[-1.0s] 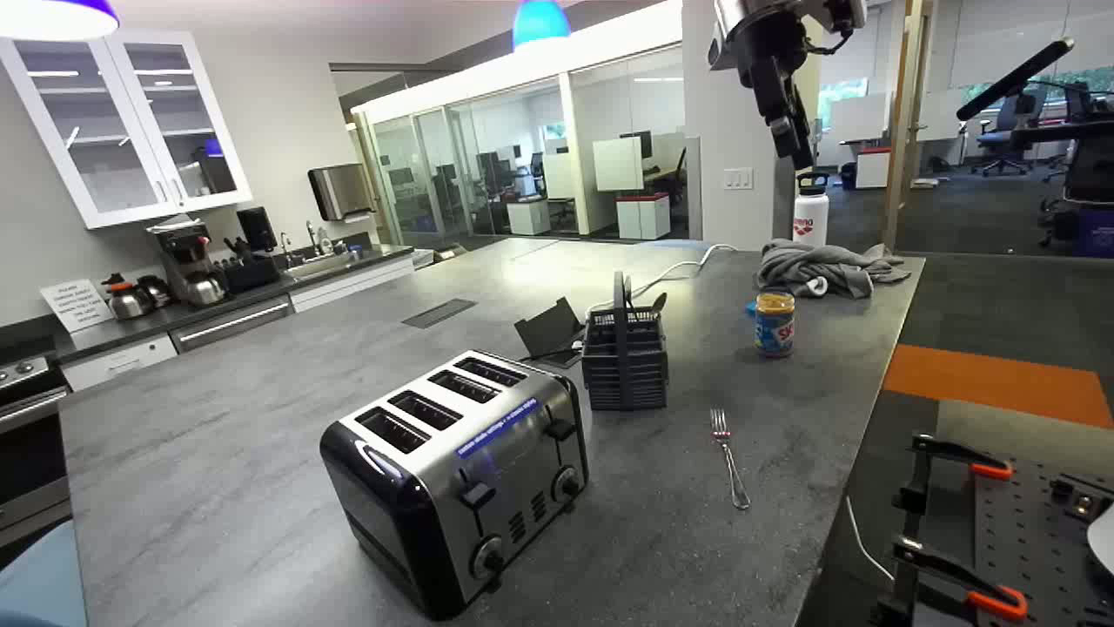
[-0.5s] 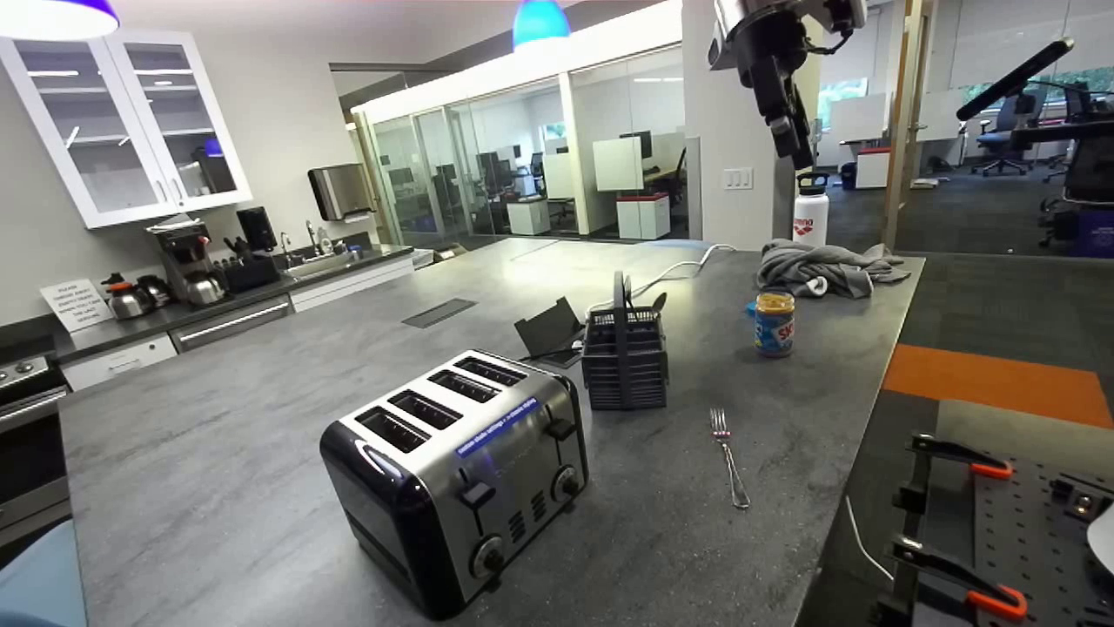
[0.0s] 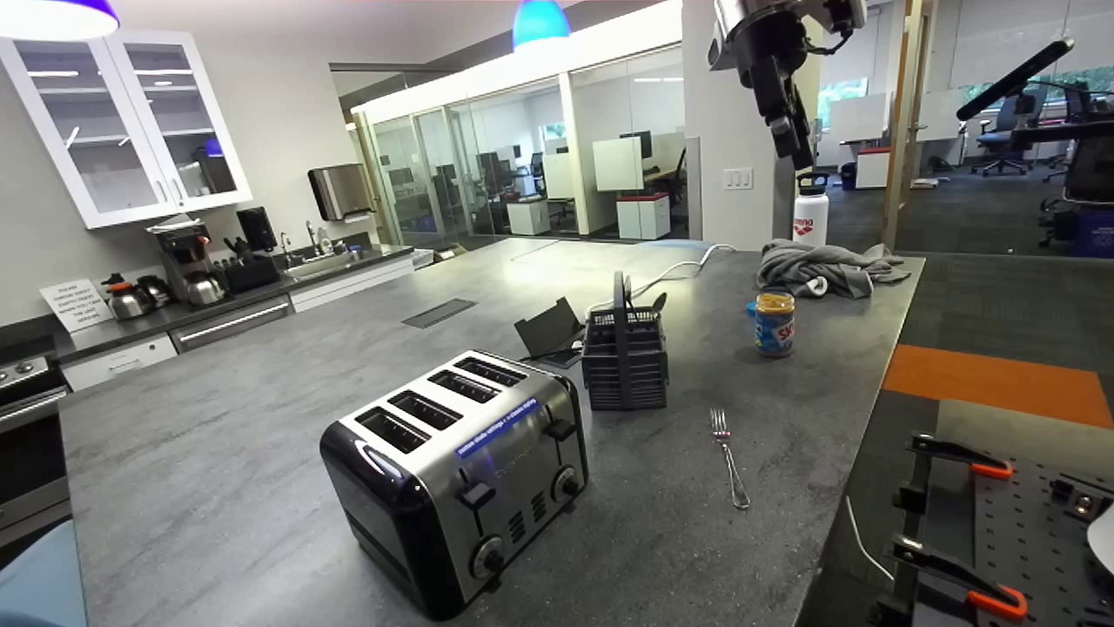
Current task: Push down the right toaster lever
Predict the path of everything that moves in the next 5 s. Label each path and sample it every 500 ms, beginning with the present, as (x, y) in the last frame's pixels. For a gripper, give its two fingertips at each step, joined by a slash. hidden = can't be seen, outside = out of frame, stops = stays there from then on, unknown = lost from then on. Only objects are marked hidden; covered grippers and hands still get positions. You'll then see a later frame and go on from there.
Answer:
gripper: (802, 168)/(789, 156) (781, 183)/(767, 173) (667, 275)/(642, 290) (634, 334)/(602, 362) (632, 335)/(600, 363) (608, 374)/(593, 387) (579, 408)/(579, 408) (568, 419)/(567, 419) (563, 420)/(562, 420) (566, 424)/(566, 424) (568, 433)/(567, 434)

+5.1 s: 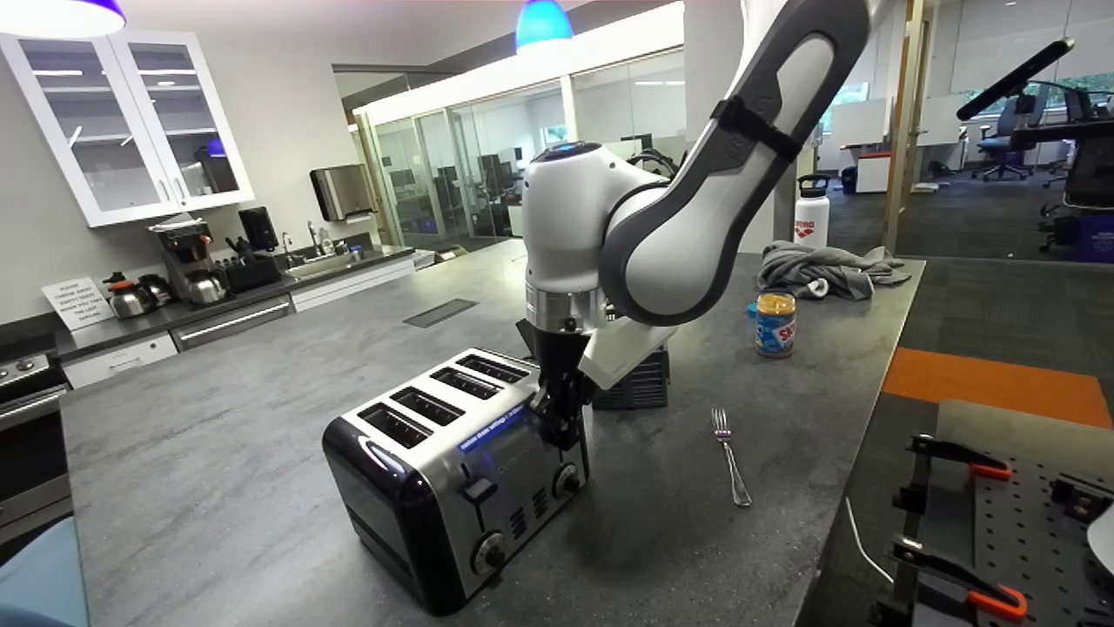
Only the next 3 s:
gripper: (568, 435)/(568, 435) (571, 449)/(570, 450) (572, 458)/(572, 458) (572, 462)/(571, 463) (569, 457)/(569, 457) (563, 393)/(563, 394) (565, 339)/(564, 339)

